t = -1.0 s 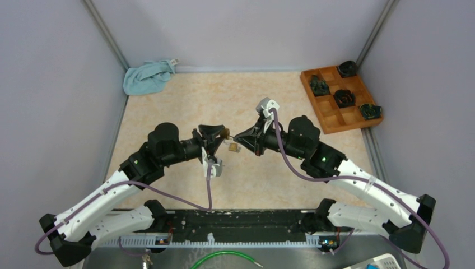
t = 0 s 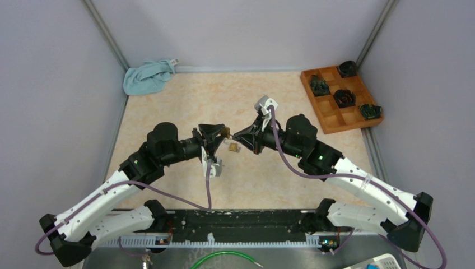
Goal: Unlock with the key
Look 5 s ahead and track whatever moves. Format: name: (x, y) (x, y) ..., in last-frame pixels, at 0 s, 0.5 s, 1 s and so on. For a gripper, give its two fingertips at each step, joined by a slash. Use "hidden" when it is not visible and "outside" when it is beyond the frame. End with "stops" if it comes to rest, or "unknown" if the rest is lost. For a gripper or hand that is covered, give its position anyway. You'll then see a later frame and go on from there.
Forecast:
brass padlock with closed shackle: (223, 133) (223, 133) (223, 133) (222, 133) (222, 133) (221, 133) (221, 134) (222, 137) (226, 150) (230, 162) (230, 173)
small silver key: (232, 136) (231, 136) (231, 137) (230, 137) (230, 137) (229, 137) (228, 136) (231, 136) (248, 139) (266, 141) (270, 140)
robot's left gripper: (225, 127)/(225, 136) (224, 127)/(224, 135) (223, 127)/(223, 136) (222, 127)/(222, 136) (223, 127)/(223, 136) (223, 128)/(223, 136) (223, 129)/(223, 137) (223, 131)/(223, 139) (226, 131)/(226, 140) (231, 162)/(231, 167) (233, 174)/(232, 181)
robot's right gripper: (233, 134)/(234, 134) (233, 134)/(233, 134) (231, 135)/(232, 134) (230, 135)/(231, 135) (232, 137)/(232, 136) (230, 136)/(230, 136) (229, 135)/(229, 135) (228, 134)/(228, 134) (242, 137)/(243, 137) (268, 139)/(268, 139) (272, 139)/(273, 139)

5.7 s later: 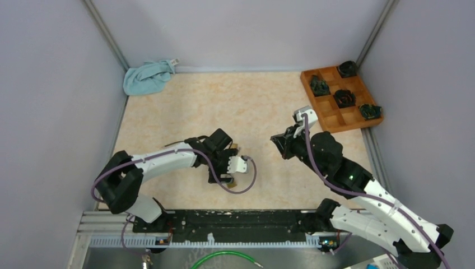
brass padlock with closed shackle: (231, 183) hidden hidden hidden hidden hidden hidden hidden hidden (243, 188) (238, 183)
small silver key: (271, 138) (270, 138) (270, 138) (270, 139) (271, 139) (271, 139) (272, 140) (272, 140) (273, 140) (269, 144) (261, 154)
robot's left gripper: (226, 163)/(223, 182) (228, 176)/(222, 187) (231, 186)/(230, 189) (233, 183)/(229, 190) (235, 182)/(231, 187) (235, 182)/(232, 186) (234, 184)/(231, 189) (235, 185)/(232, 189) (236, 190)/(236, 190) (232, 188)/(232, 188) (230, 174)/(230, 174)
robot's right gripper: (273, 136)/(273, 135) (271, 136)/(271, 136) (271, 136)/(272, 135) (272, 135)/(273, 135) (273, 136)/(274, 136) (274, 137)/(274, 136) (274, 137)/(274, 137) (274, 137)/(274, 137) (274, 137)/(275, 137) (278, 137)/(278, 137) (262, 155)/(262, 155)

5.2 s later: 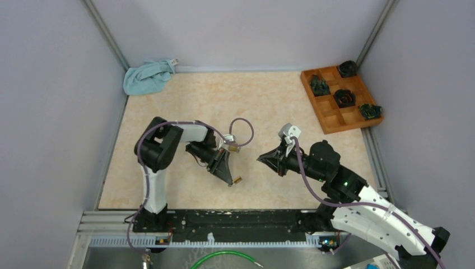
brass padlock with closed shackle: (235, 181) (234, 188) (233, 195) hidden hidden hidden hidden hidden hidden hidden hidden
small silver key: (258, 159) (257, 159) (257, 158) (270, 152) (285, 145) stops
robot's left gripper: (232, 182)/(232, 182) (231, 185)/(231, 184) (228, 172)/(230, 175) (231, 167)/(232, 181) (234, 190)/(232, 205) (239, 194)/(237, 205) (234, 189)/(231, 203) (235, 195)/(231, 208) (236, 194)/(233, 207) (237, 195)/(233, 206) (236, 193)/(236, 193)
robot's right gripper: (259, 156)/(259, 156) (259, 155)/(259, 155) (259, 155)/(259, 154) (272, 147)/(272, 147) (288, 142)/(288, 141) stops

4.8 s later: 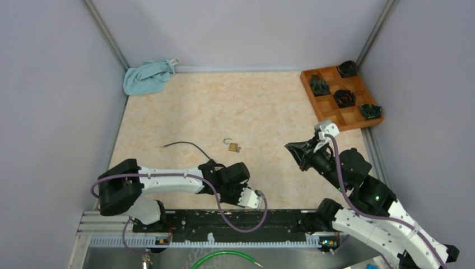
small silver key: (285, 146) (284, 146) (283, 147) (282, 147) (279, 148) (277, 149) (273, 151) stops
robot's left gripper: (237, 196)/(235, 201) (228, 190)/(228, 190) (229, 191)/(229, 191) (233, 175)/(228, 190) (227, 126)/(227, 149) (226, 162)/(219, 182) (232, 181)/(221, 197) (231, 182)/(223, 194) stops
robot's right gripper: (287, 143)/(287, 143) (286, 143)/(286, 143) (285, 144)/(285, 144) (284, 144)/(285, 144) (282, 145)/(283, 145) (279, 146)/(279, 146) (274, 148)/(275, 147) stops

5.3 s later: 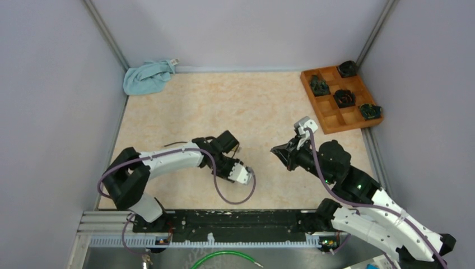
brass padlock with closed shackle: hidden hidden (206, 119) (211, 117) (216, 114) (221, 112) stops
small silver key: (270, 150) (263, 131) (250, 120) (244, 118) (237, 115) (230, 112) (230, 112) stops
robot's left gripper: (230, 168)/(226, 176) (216, 97)/(216, 106) (209, 114)/(211, 124) (224, 110)/(226, 120) (224, 109)/(226, 119) stops
robot's right gripper: (272, 147)/(273, 147) (264, 128)/(265, 128) (253, 117)/(253, 117) (241, 108)/(242, 108) (233, 110)/(234, 110) (231, 111)/(232, 110) stops

